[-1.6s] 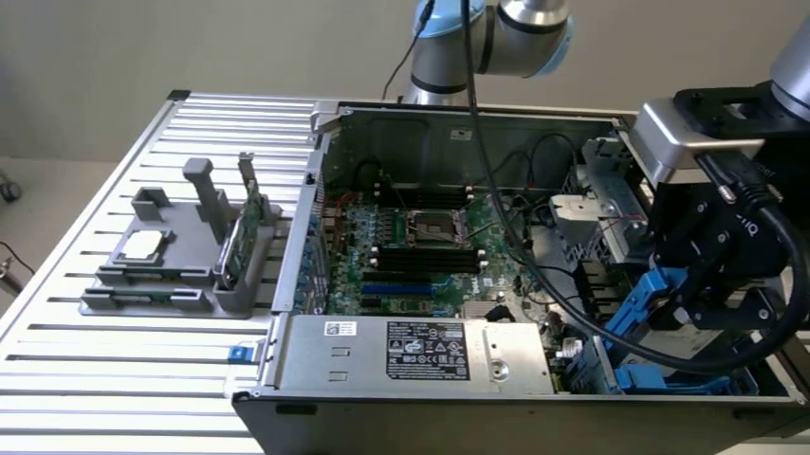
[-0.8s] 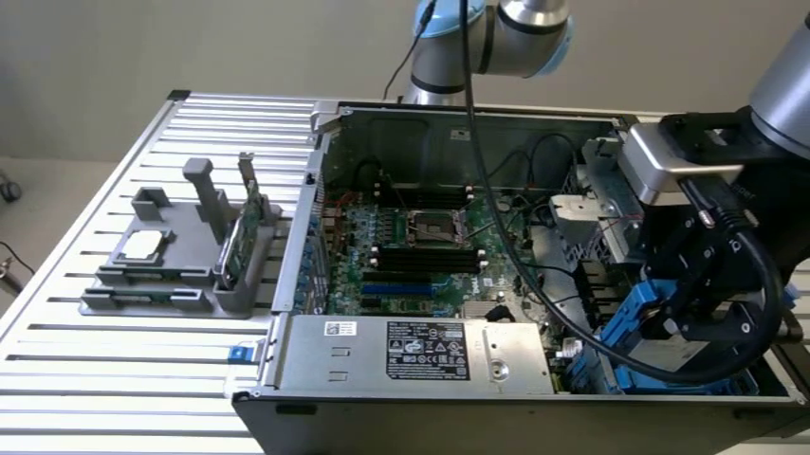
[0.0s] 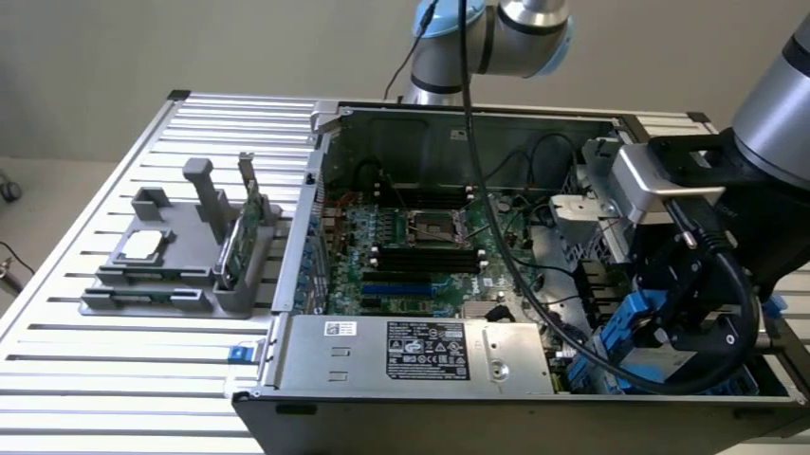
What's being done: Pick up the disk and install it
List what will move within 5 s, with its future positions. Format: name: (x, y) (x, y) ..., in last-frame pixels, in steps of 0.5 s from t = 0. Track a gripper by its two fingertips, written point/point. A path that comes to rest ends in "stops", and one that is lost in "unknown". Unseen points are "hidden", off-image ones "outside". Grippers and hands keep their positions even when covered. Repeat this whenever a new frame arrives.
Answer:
hard disk in blue caddy: (663, 345) (658, 350) (653, 355) (648, 361) stops
gripper: (633, 319)/(643, 344) (631, 316)/(645, 349) (630, 315)/(644, 348) (629, 312)/(643, 344) (629, 311)/(644, 343) (633, 319)/(643, 340) (639, 333)/(639, 333) (641, 336)/(641, 337) (644, 336)/(644, 336) (650, 335)/(651, 336) (651, 339)/(652, 339)

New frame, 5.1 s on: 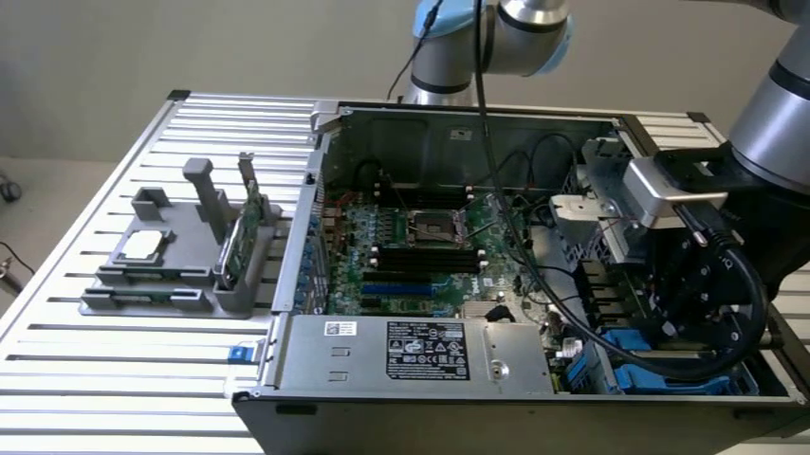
gripper: (651, 339)/(652, 340) (652, 341)/(652, 342) (657, 336)/(658, 336) (663, 330)/(664, 331) (669, 324)/(669, 325) (677, 316)/(678, 317) (682, 312)/(683, 312) stops

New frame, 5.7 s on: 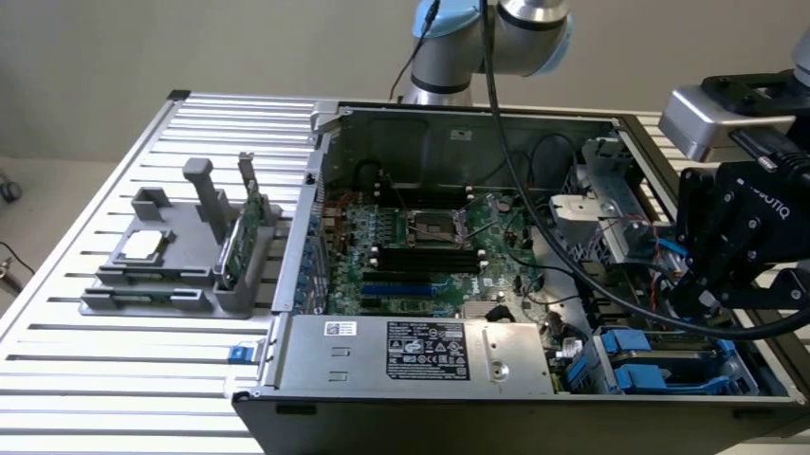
gripper: (680, 307)/(685, 317) (676, 304)/(685, 322) (675, 305)/(683, 322) (676, 303)/(683, 319) (679, 300)/(683, 317) (680, 297)/(683, 313) (682, 295)/(683, 311) (682, 294)/(681, 309) (681, 294)/(678, 308) stops

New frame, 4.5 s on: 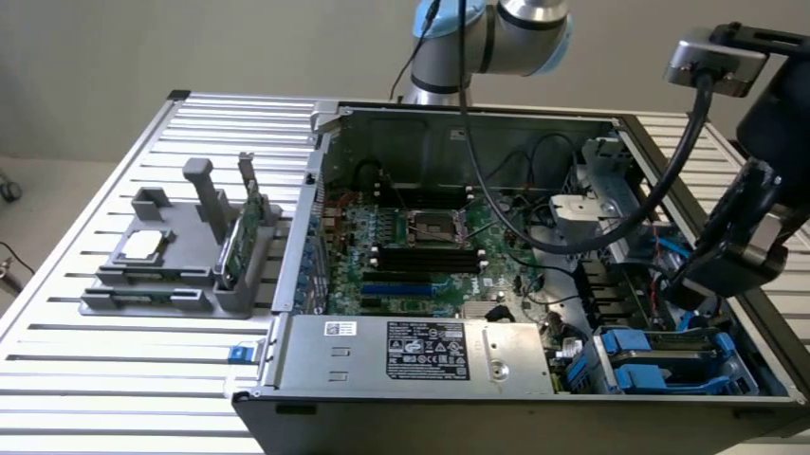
gripper: (680, 294)/(675, 307) (680, 293)/(673, 305) (679, 293)/(670, 304) (678, 293)/(668, 302) (677, 292)/(665, 300) (677, 292)/(663, 298) (676, 291)/(661, 296) (676, 291)/(659, 294) (675, 290)/(657, 292) (673, 287)/(655, 288) (671, 282)/(653, 282)

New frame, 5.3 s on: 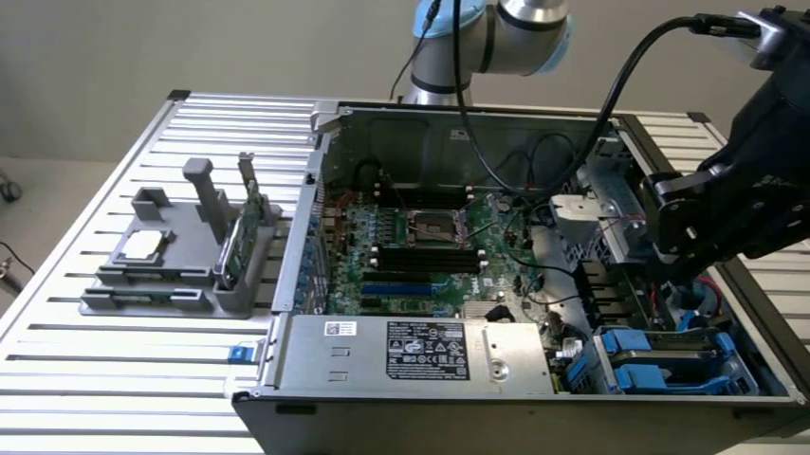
gripper: (671, 280)/(653, 279) (674, 278)/(655, 276) (677, 276)/(658, 274) (680, 274)/(659, 272) (681, 273)/(660, 270) (682, 272)/(662, 268) (685, 269)/(665, 265) (697, 268)/(677, 263) (707, 269)/(686, 264) (708, 272)/(687, 266) (709, 276)/(688, 268)

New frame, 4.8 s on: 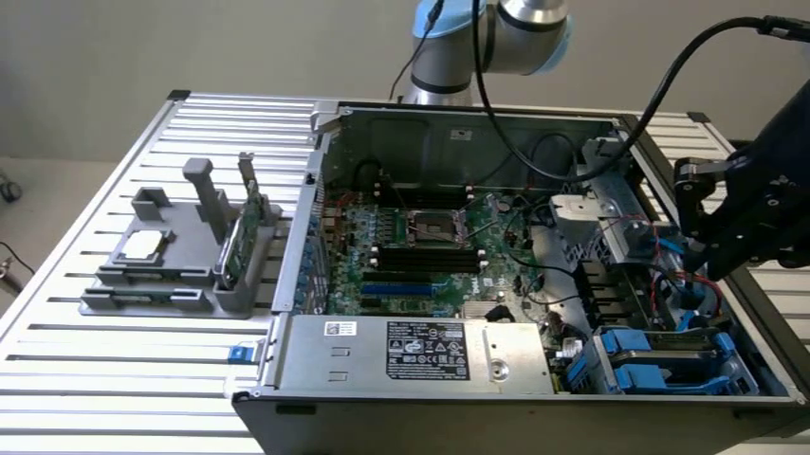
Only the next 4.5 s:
gripper: (709, 274)/(688, 267) (709, 278)/(689, 270) (711, 280)/(691, 271) (714, 282)/(693, 272) (716, 285)/(696, 273) (720, 292)/(699, 280) (725, 301)/(704, 288) (729, 309)/(708, 296) (730, 315)/(710, 302) (728, 321)/(708, 307)

